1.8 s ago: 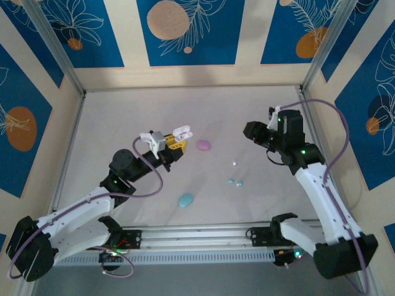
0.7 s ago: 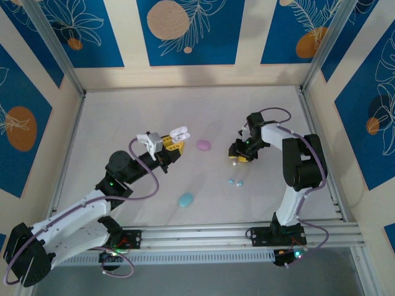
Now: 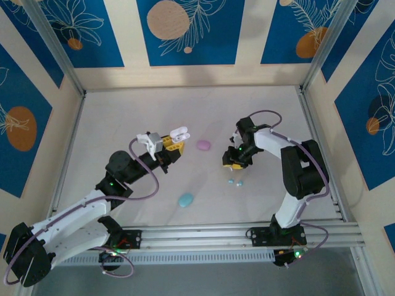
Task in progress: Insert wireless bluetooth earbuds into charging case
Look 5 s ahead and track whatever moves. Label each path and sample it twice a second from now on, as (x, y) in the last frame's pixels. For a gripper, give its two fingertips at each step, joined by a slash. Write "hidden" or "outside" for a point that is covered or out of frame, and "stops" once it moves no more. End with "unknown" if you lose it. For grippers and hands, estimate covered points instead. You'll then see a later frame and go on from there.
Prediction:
white earbud: (231, 168) (232, 168) (232, 168) (230, 171) (229, 172) (230, 169) (227, 169) (220, 172) (214, 176) (206, 175) (206, 176)
robot's right gripper: (231, 164)/(239, 165) (238, 160)/(244, 162) (235, 163)/(240, 164) (230, 168)/(237, 168) (231, 170)/(237, 170) (228, 163)/(233, 163) (226, 165)/(232, 163) (217, 169)/(222, 168) (214, 169)/(219, 168) (211, 169)/(217, 170) (216, 169)/(222, 170)

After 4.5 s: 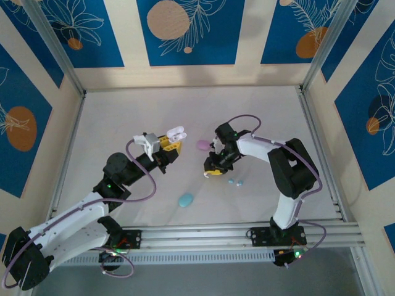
white charging case: (177, 134) (176, 134) (174, 134) (173, 134) (170, 133) (169, 133) (169, 134) (169, 135) stops
white earbud: (206, 175) (206, 176) (206, 176) (210, 176) (223, 171) (220, 174) (218, 177) stops
robot's left gripper: (176, 137)/(180, 141) (176, 138)/(180, 142) (174, 137)/(178, 141) (174, 137)/(178, 141) (170, 137)/(174, 141) (167, 137)/(172, 140) (168, 137)/(172, 141) (168, 138)/(173, 142) stops
robot's right gripper: (211, 169)/(217, 170) (215, 169)/(222, 170) (207, 169)/(213, 170) (211, 170)/(215, 169) (228, 163)/(232, 162) (217, 167)/(223, 165) (211, 165)/(220, 162) (216, 170)/(224, 165) (217, 173)/(224, 167) stops

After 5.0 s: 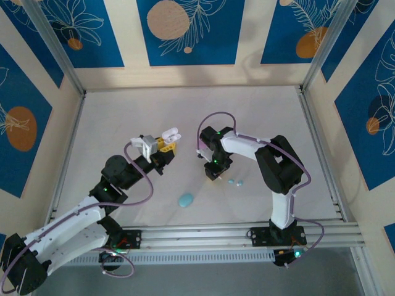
white charging case: (172, 136) (172, 136) (172, 136) (172, 136) (172, 136) (173, 136) (177, 138) (181, 139) (180, 138) (180, 138) (175, 135)
white earbud: (218, 177) (218, 178) (218, 179) (218, 178) (218, 177) (211, 169) (196, 151) (183, 137) (184, 136) (188, 134) hidden
robot's left gripper: (170, 139)/(175, 143) (170, 139)/(175, 143) (170, 139)/(175, 143) (170, 139)/(175, 143) (170, 139)/(175, 143) (172, 140)/(177, 144) (180, 142)/(184, 146) (181, 142)/(185, 147) (181, 141)/(184, 146) (180, 141)/(183, 145) (177, 139)/(181, 143)
robot's right gripper: (218, 174)/(223, 169) (219, 174)/(223, 170) (219, 177)/(225, 172) (218, 176)/(225, 172) (219, 175)/(225, 172) (218, 156)/(223, 154) (196, 129)/(202, 125) (192, 128)/(198, 124) (190, 130)/(196, 127) (196, 123)/(201, 121) (203, 121)/(209, 120)

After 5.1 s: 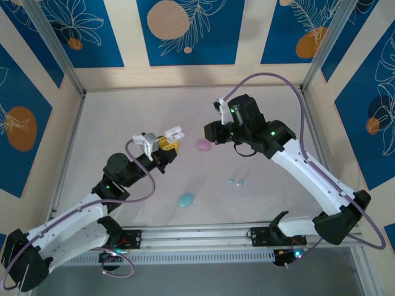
white charging case: (174, 134) (163, 132) (161, 133) (163, 134) (165, 135) (174, 137) stops
white earbud: hidden (218, 175) (212, 178) (212, 174) (212, 169) hidden hidden hidden hidden hidden (179, 137)
robot's left gripper: (173, 138)/(177, 141) (162, 135)/(167, 138) (160, 137)/(165, 140) (161, 137)/(166, 140) (161, 137)/(166, 140) (174, 141)/(179, 145) (178, 141)/(182, 145) (178, 140)/(182, 144) stops
robot's right gripper: (212, 124)/(217, 124) (219, 169)/(223, 168) (213, 172)/(220, 170) (215, 170)/(221, 169) (215, 170)/(220, 169) (207, 124)/(214, 123) (191, 120)/(197, 117) (189, 121)/(195, 118) (187, 126)/(192, 123) stops

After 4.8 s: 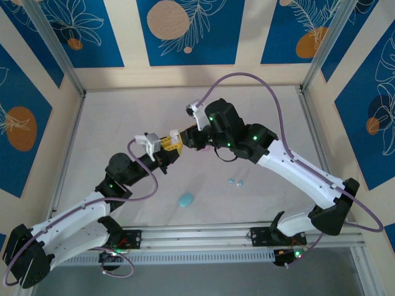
white charging case: (177, 136) (177, 135) (177, 134) (177, 133) (180, 136) (182, 141) (183, 139) (184, 139) (187, 141) (188, 147) (188, 151)
white earbud: (179, 137) (179, 136) (179, 136) (180, 135) (185, 138) (186, 143) (187, 142) (189, 142) (191, 143) hidden hidden
robot's left gripper: (178, 139)/(180, 142) (177, 138)/(180, 141) (177, 137)/(180, 140) (177, 136)/(180, 139) (179, 139)/(182, 143) (182, 143)/(184, 147) (181, 141)/(184, 145) (184, 141)/(186, 145) (186, 141)/(188, 145) (184, 141)/(187, 144) (188, 161)/(191, 162)
robot's right gripper: (187, 127)/(192, 124) (187, 125)/(193, 123) (186, 127)/(193, 124) (186, 126)/(196, 123) (198, 114)/(209, 113) (187, 120)/(197, 121) (193, 130)/(200, 130) (199, 120)/(208, 122) (190, 125)/(198, 126) (213, 128)/(223, 131) (224, 151)/(234, 155)

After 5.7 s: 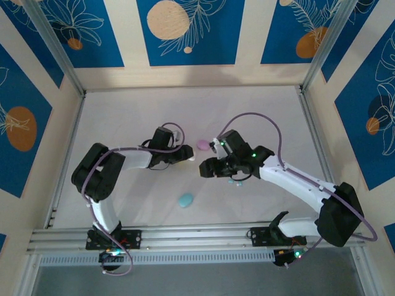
teal oval charging case: (186, 200) (186, 200) (186, 200) (186, 200) (184, 199) (189, 170) (193, 145) (194, 142) (194, 138) stops
robot's left gripper: (184, 156)/(192, 153) (157, 148)/(171, 145) (135, 147)/(152, 145) (134, 149)/(151, 147) (136, 149)/(153, 148) (157, 134)/(168, 134) (184, 137)/(191, 139) (190, 139)/(191, 139) (191, 134)/(192, 134) stops
robot's right gripper: (205, 166)/(216, 166) (197, 188)/(200, 174) (195, 198)/(193, 185) (194, 201)/(190, 189) (190, 196)/(189, 188) (197, 148)/(201, 140) (197, 143)/(202, 135) (195, 141)/(202, 130) (200, 143)/(209, 129) (198, 138)/(205, 126) (197, 135)/(204, 124)

